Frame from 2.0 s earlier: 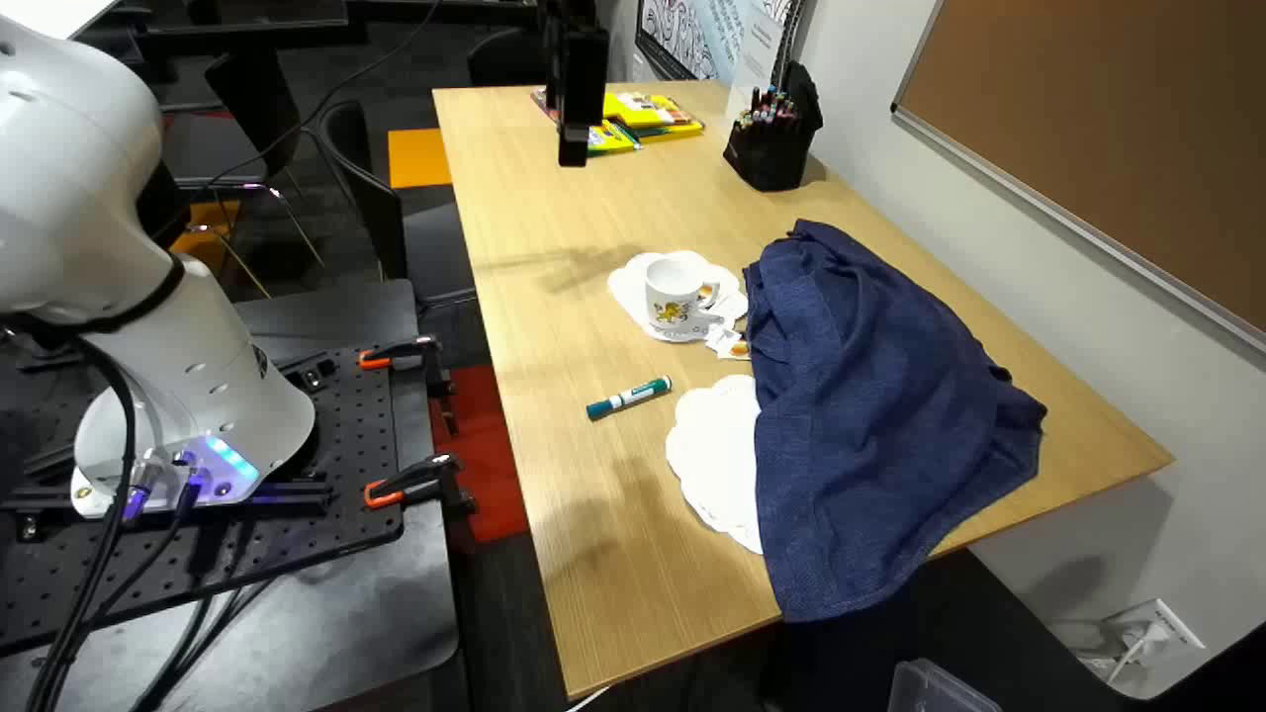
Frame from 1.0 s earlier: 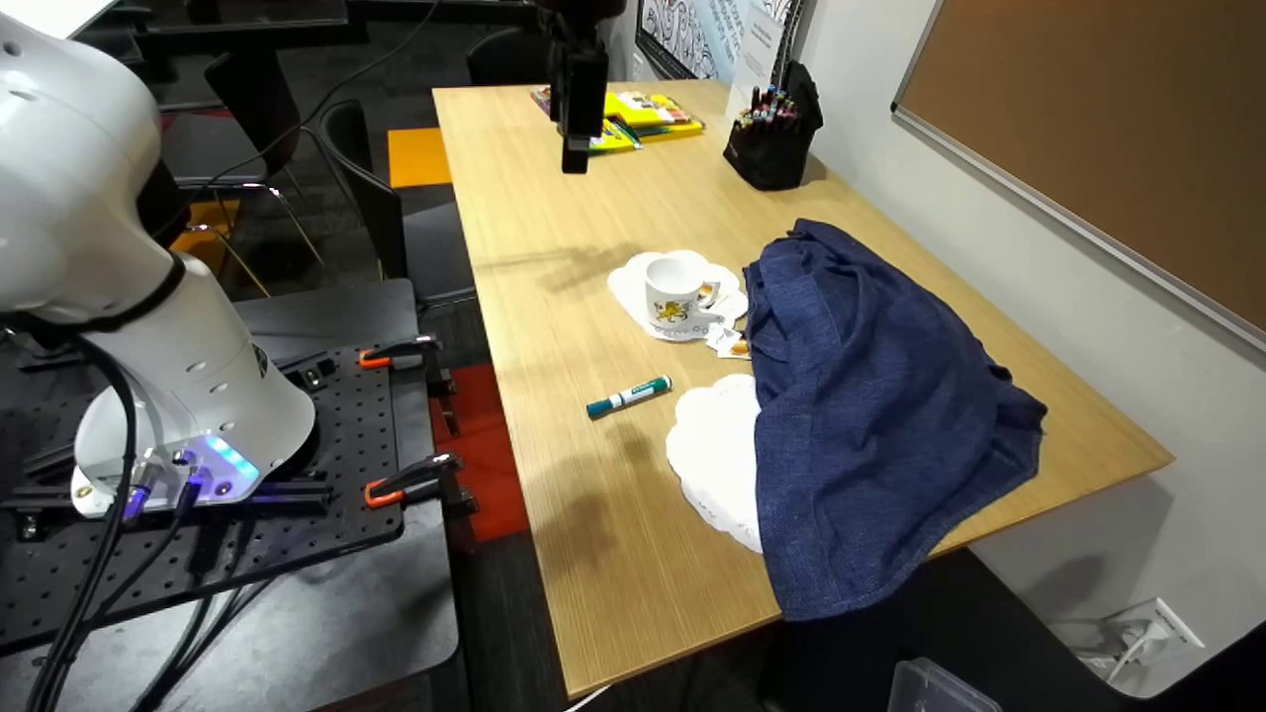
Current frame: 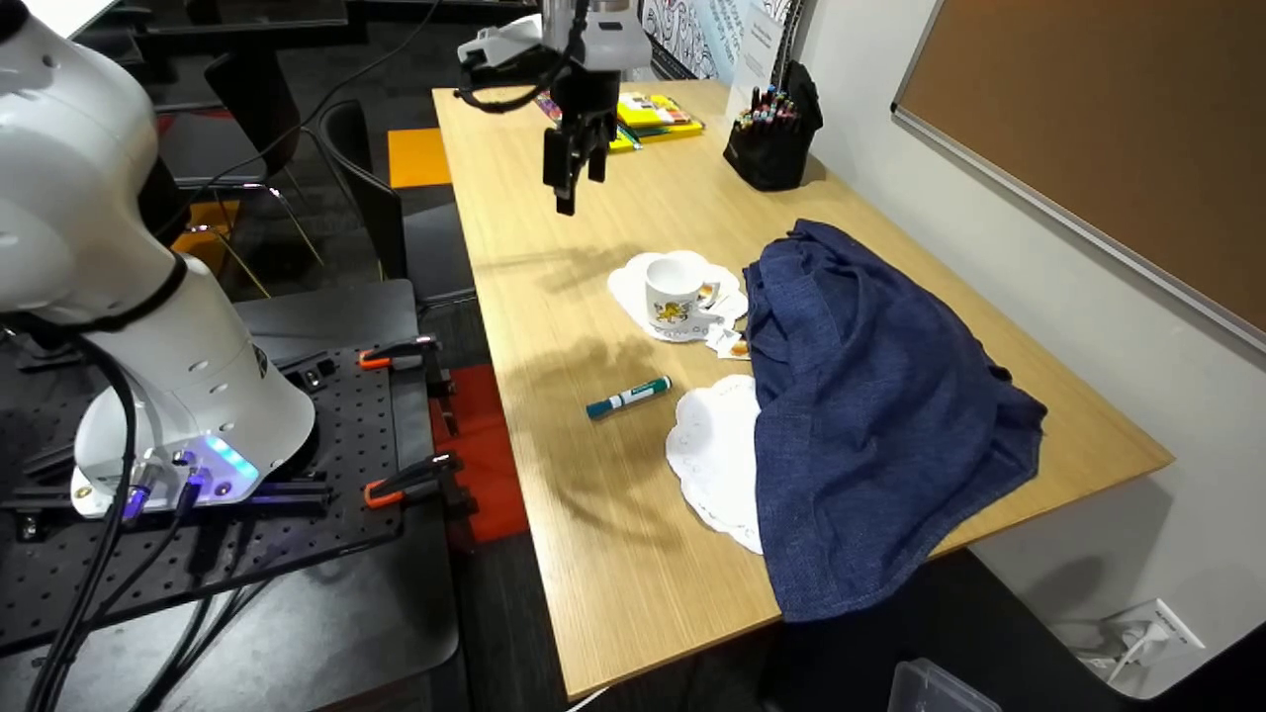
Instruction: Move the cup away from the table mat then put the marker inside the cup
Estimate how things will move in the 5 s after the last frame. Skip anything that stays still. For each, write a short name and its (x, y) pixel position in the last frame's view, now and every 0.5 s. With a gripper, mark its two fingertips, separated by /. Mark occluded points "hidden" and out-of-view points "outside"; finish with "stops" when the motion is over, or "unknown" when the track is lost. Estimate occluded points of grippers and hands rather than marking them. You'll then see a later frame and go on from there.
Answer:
gripper: (570, 213)/(597, 181) (580, 247)/(615, 212) (597, 283)/(631, 247) (612, 295)/(647, 260) (612, 296)/(646, 262) (608, 294)/(647, 262) (615, 305)/(655, 273) (626, 309)/(664, 281) (648, 303)/(665, 290) (653, 300)/(657, 297) (642, 301)/(646, 298)

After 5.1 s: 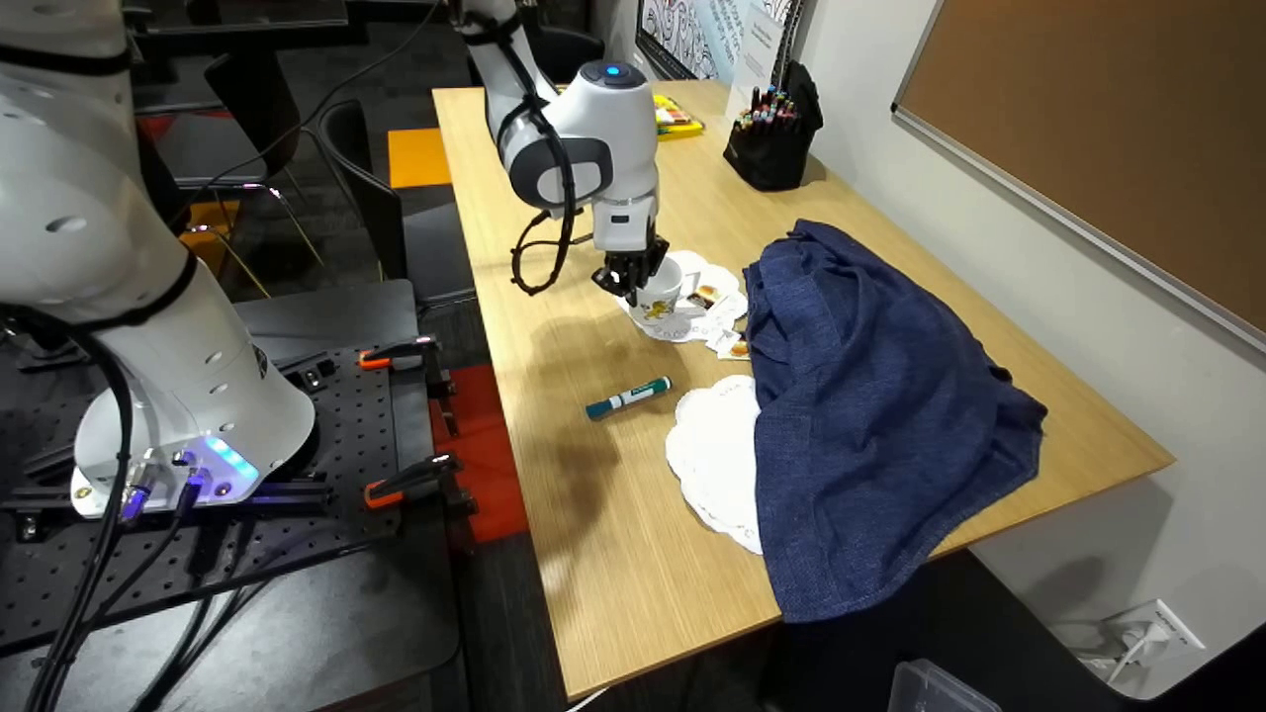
white mug with yellow print: (655, 289) (623, 305) (607, 310) (602, 307) (594, 305) (585, 303) stops
gripper: (635, 303)/(639, 300) (602, 319)/(606, 315) (583, 322)/(588, 318) (581, 317)/(586, 314) (568, 316)/(573, 313) (563, 313)/(568, 310) (554, 316)/(579, 301) (550, 302)/(591, 276) (549, 275)/(592, 244) (539, 259)/(574, 222) (569, 274)/(592, 230)

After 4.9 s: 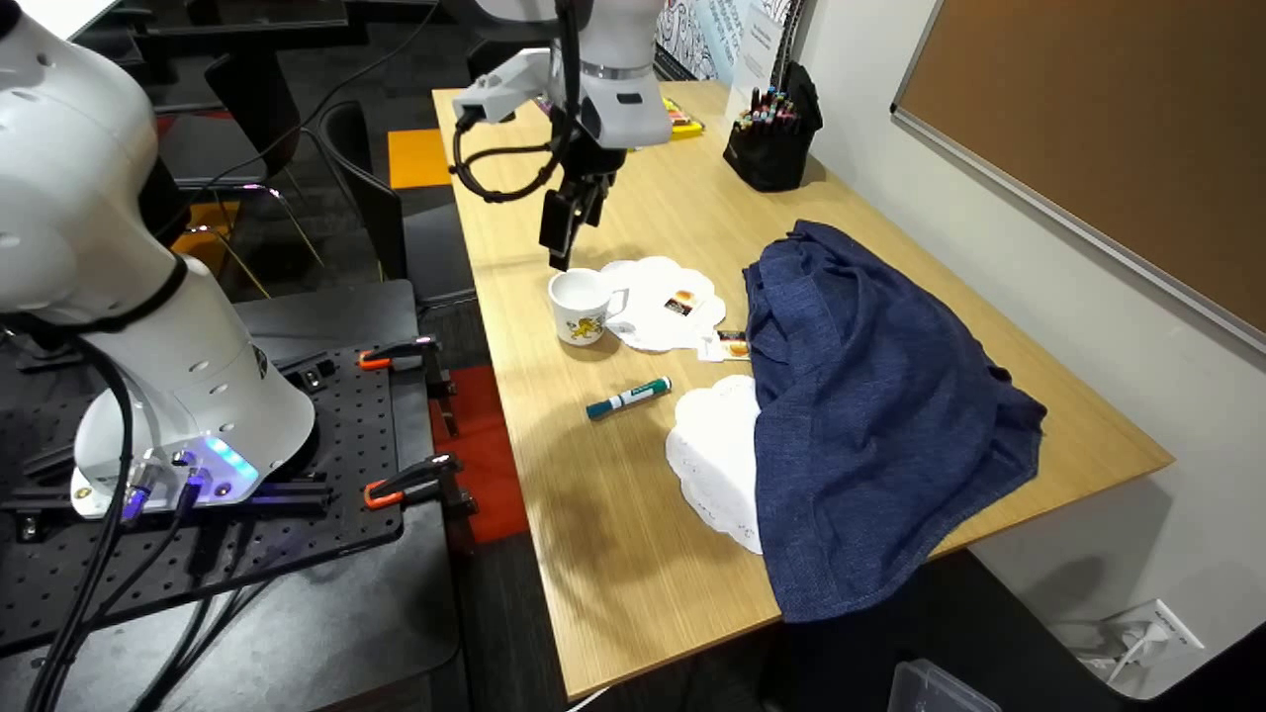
gripper: (563, 266)/(591, 224) (568, 316)/(576, 268) (566, 331)/(571, 283) (591, 332)/(594, 284) (598, 359)/(591, 312) (607, 378)/(578, 334) (611, 378)/(581, 334) (638, 385)/(606, 340) (645, 401)/(613, 356) (650, 404)/(621, 365) (657, 406)/(629, 370)

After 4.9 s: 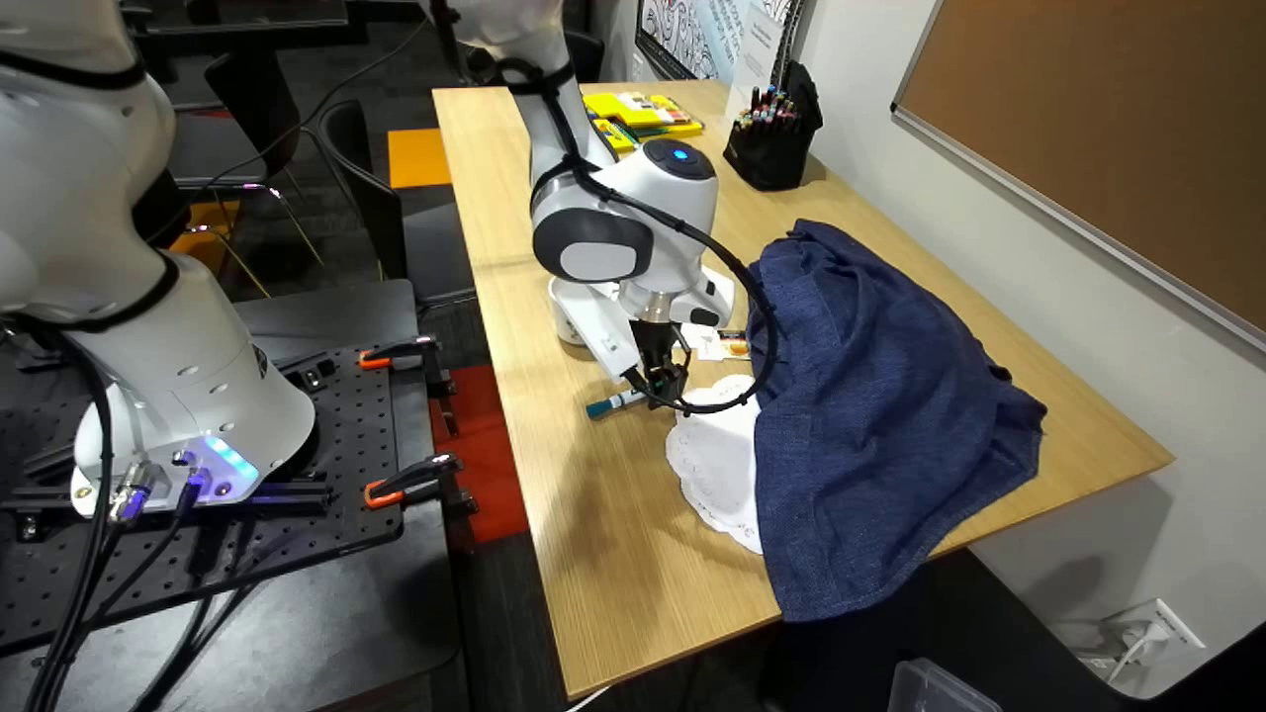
green marker: (629, 398) (629, 398) (632, 397) (641, 378) (651, 331) (643, 280) (635, 237) (633, 232) (641, 219) (652, 203) (663, 180)
gripper: (656, 406)/(628, 370) (655, 403)/(637, 380) (654, 397)/(647, 388) (663, 380)/(656, 371) (678, 331)/(671, 322) (670, 282)/(663, 273) (663, 239)/(656, 231) (662, 233)/(654, 225) (666, 222)/(657, 213) (679, 197)/(668, 188) (691, 163)/(679, 155)

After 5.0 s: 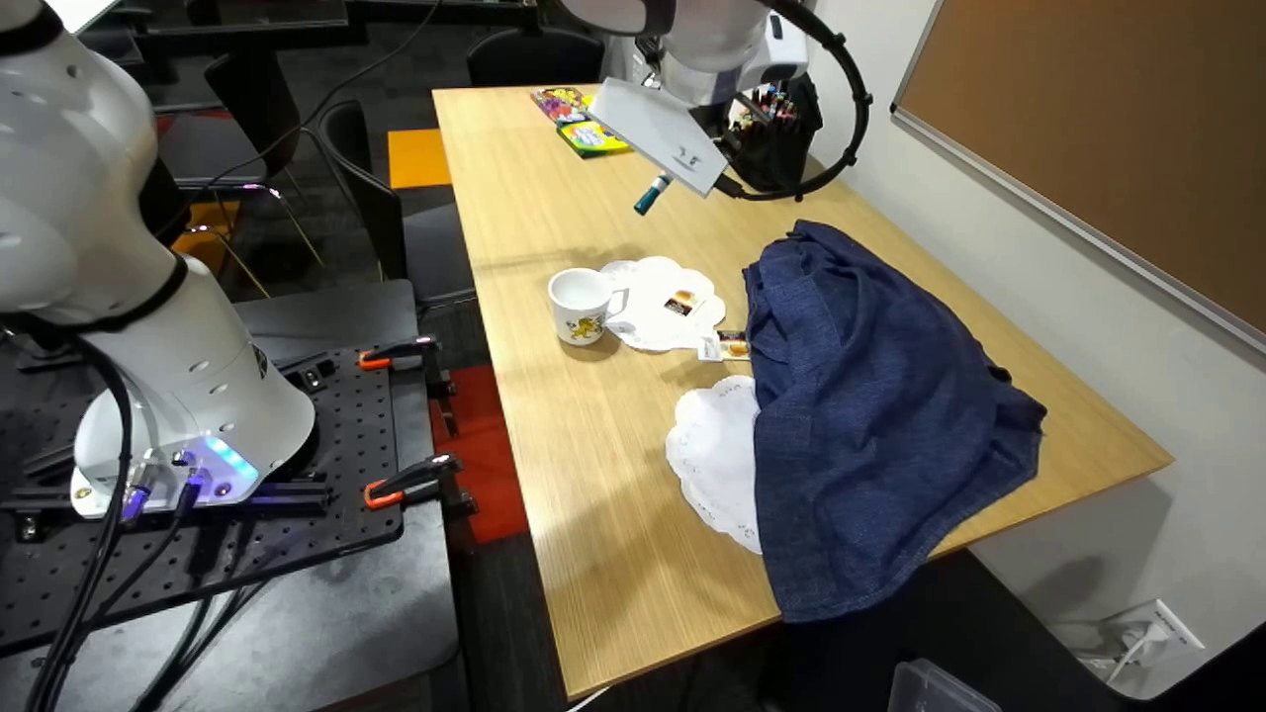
green marker: (663, 180) (663, 173) (651, 150) hidden (617, 136) (610, 171) (604, 184) (594, 192) (587, 200) (588, 207) (589, 236)
gripper: (691, 163)/(679, 155) (691, 154)/(678, 146) (686, 119)/(673, 111) (664, 97)/(650, 93) (633, 105)/(620, 101) (628, 152)/(614, 147) (626, 156)/(613, 152) (600, 162)/(586, 161) (592, 195)/(578, 195) (600, 199)/(587, 200) (607, 213)/(574, 213)

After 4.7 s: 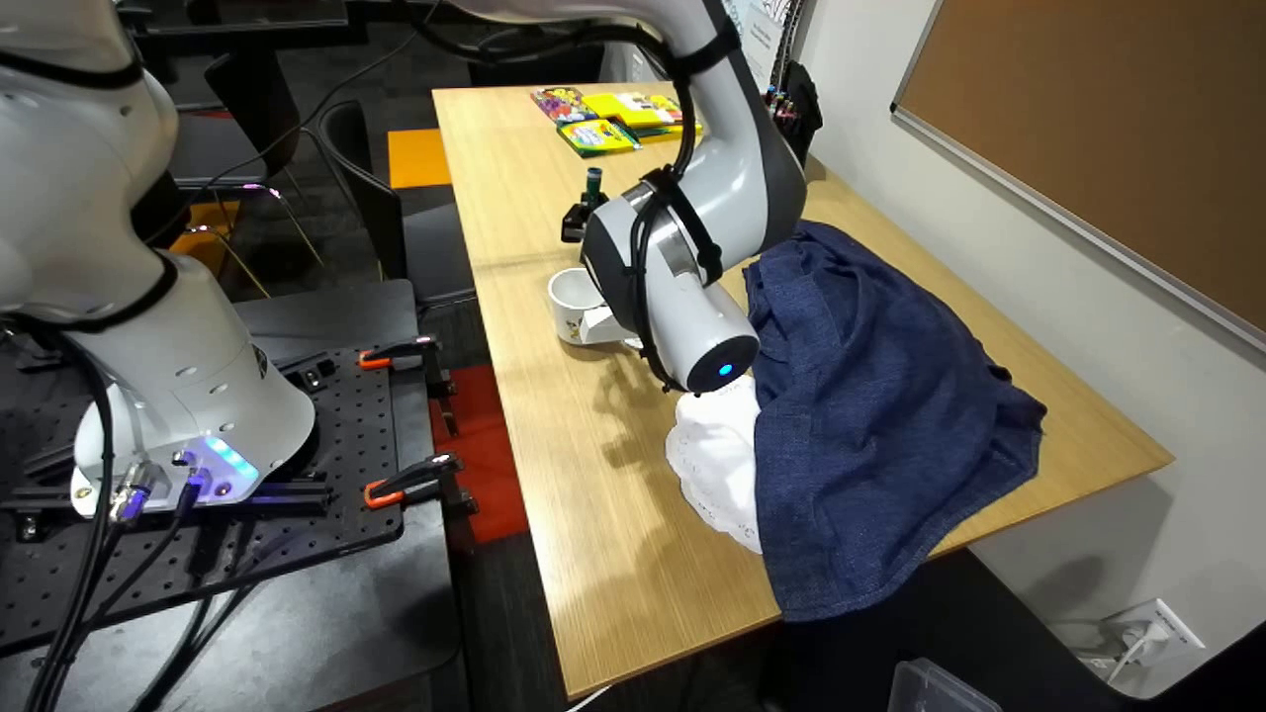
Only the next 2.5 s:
green marker: (589, 210) (589, 249) (588, 287) stops
gripper: (599, 204)/(586, 204) (614, 215)/(570, 214) (636, 208)/(575, 207) (640, 202)/(578, 201) (641, 178)/(575, 176) (649, 120)/(578, 119)

